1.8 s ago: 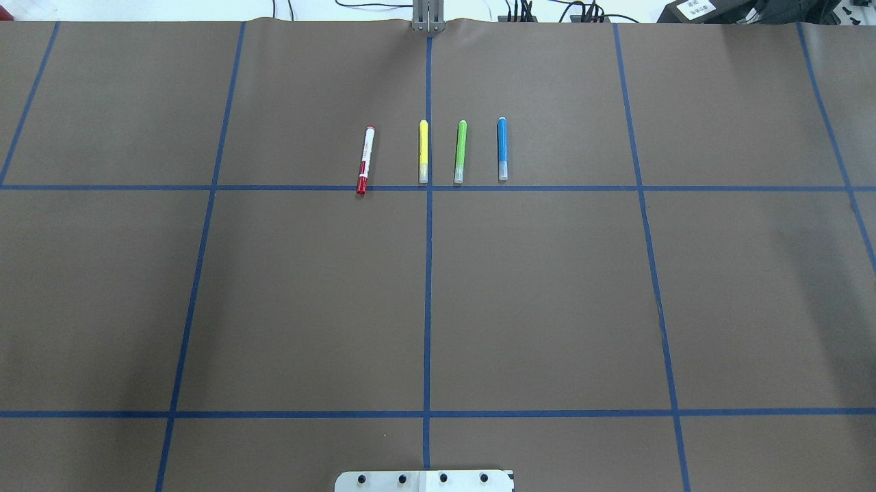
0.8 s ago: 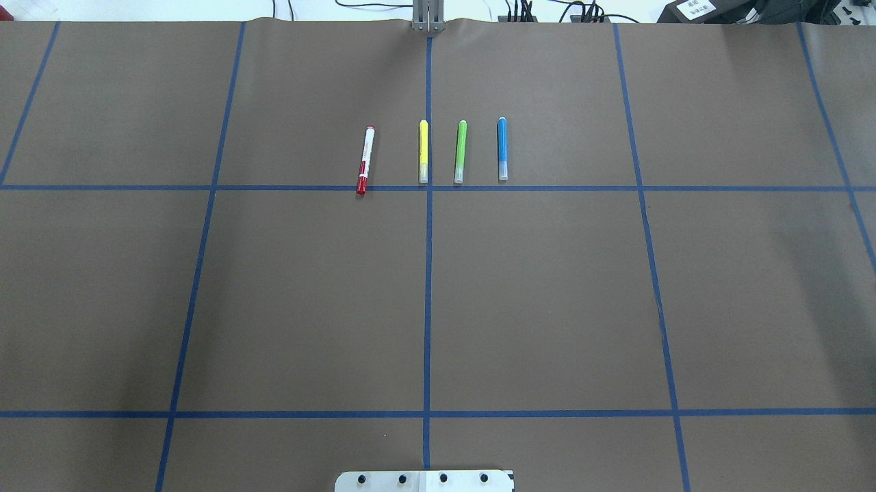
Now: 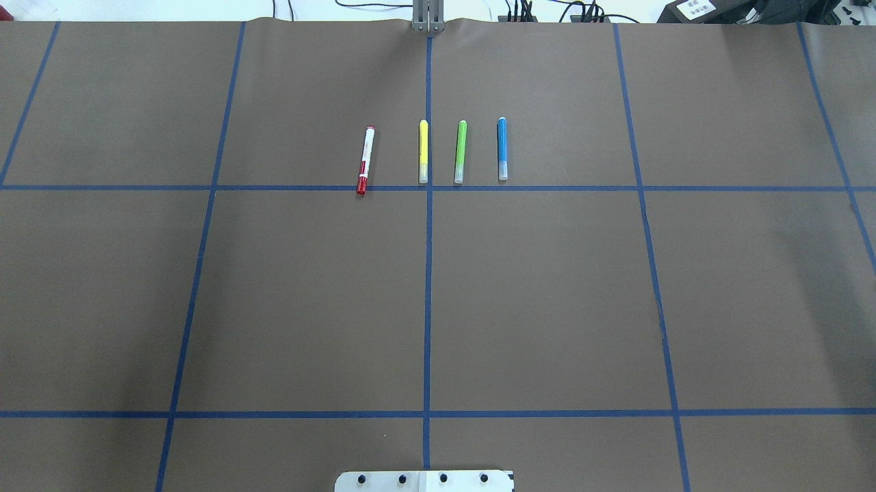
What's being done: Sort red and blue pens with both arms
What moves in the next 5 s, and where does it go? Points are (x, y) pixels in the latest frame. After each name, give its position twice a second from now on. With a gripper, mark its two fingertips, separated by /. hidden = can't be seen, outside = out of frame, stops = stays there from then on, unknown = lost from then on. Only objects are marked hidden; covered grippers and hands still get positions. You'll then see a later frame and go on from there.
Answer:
red and white pen: (365, 161) (365, 161) (365, 161) (365, 161) (365, 161) (365, 161) (365, 161) (365, 161) (365, 161) (365, 160) (354, 140)
robot's left gripper: outside outside outside (14, 86)/(75, 91) (168, 84)/(226, 85) (276, 117)/(327, 114) (318, 146)/(366, 145) (334, 163)/(376, 163) (342, 178)/(377, 179) (348, 181)/(371, 182) (356, 176)/(364, 176)
robot's right gripper: outside outside outside outside (864, 172)/outside (744, 120)/(802, 119) (636, 131)/(692, 135) (614, 126)/(668, 130) (610, 124)/(663, 128) stops

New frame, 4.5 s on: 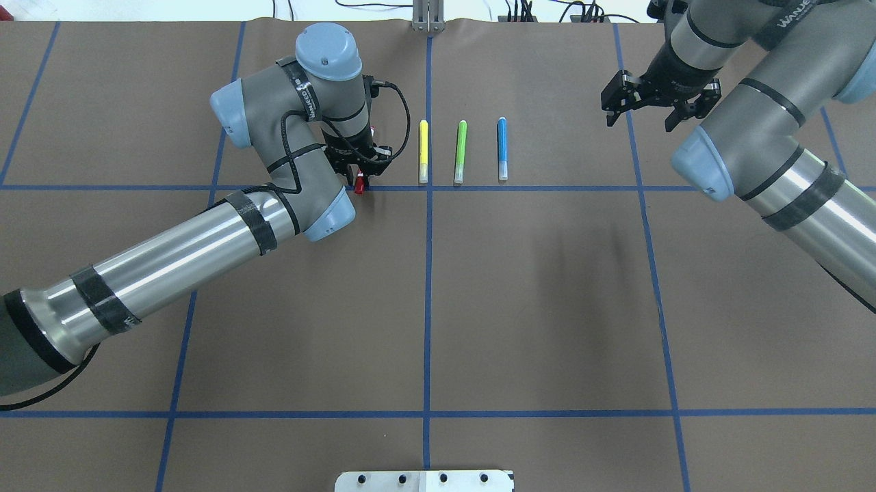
red and white pen: (365, 161) (354, 142) (342, 121) (308, 91) (280, 87) (273, 87) (271, 85) (269, 84) stops
robot's left gripper: (347, 181)/(372, 182) (357, 177)/(365, 177) (337, 146)/(346, 146) (301, 113)/(310, 112) (272, 113)/(281, 111) (269, 113)/(277, 112) (267, 112)/(276, 110) (263, 109)/(272, 108) stops
robot's right gripper: (609, 123)/(663, 128) (608, 123)/(662, 127) (568, 115)/(620, 118) (522, 126)/(570, 127) (501, 147)/(547, 145) (490, 159)/(531, 156) (493, 165)/(525, 163) (496, 167)/(520, 165) stops

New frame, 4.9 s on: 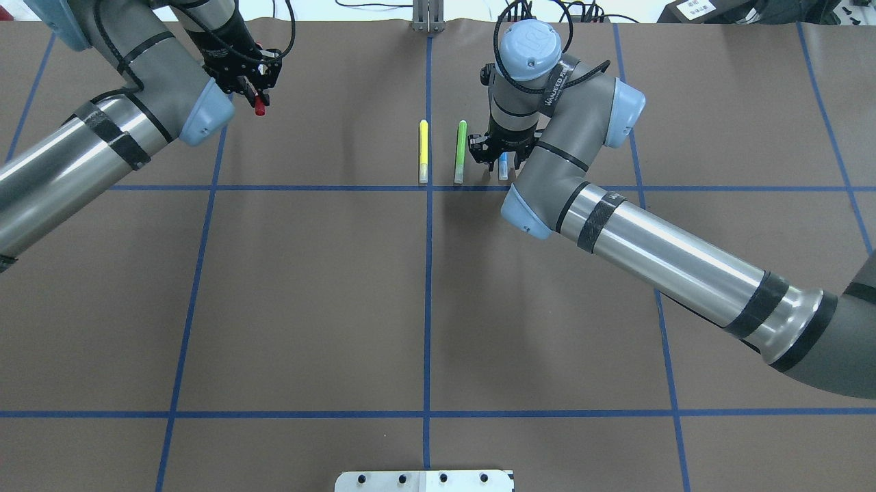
red and white pen: (264, 81) (264, 80) (263, 79) (263, 79) (259, 74) (215, 63) (132, 56) (30, 70) hidden hidden hidden
blue pen: (502, 149) (502, 149) (502, 149) (506, 149) (511, 133) (557, 118) (664, 117) (779, 124) hidden hidden hidden
robot's left gripper: (258, 106)/(267, 105) (258, 105)/(267, 104) (257, 105)/(266, 104) (257, 105)/(266, 103) (254, 100)/(263, 99) (211, 90)/(221, 89) (134, 86)/(144, 87) (17, 103)/(28, 106) outside outside outside
robot's right gripper: (491, 168)/(515, 166) (491, 170)/(515, 168) (493, 172)/(517, 170) (500, 172)/(510, 171) (500, 162)/(509, 161) (550, 146)/(560, 144) (666, 141)/(676, 138) (796, 153)/(806, 148) outside outside outside

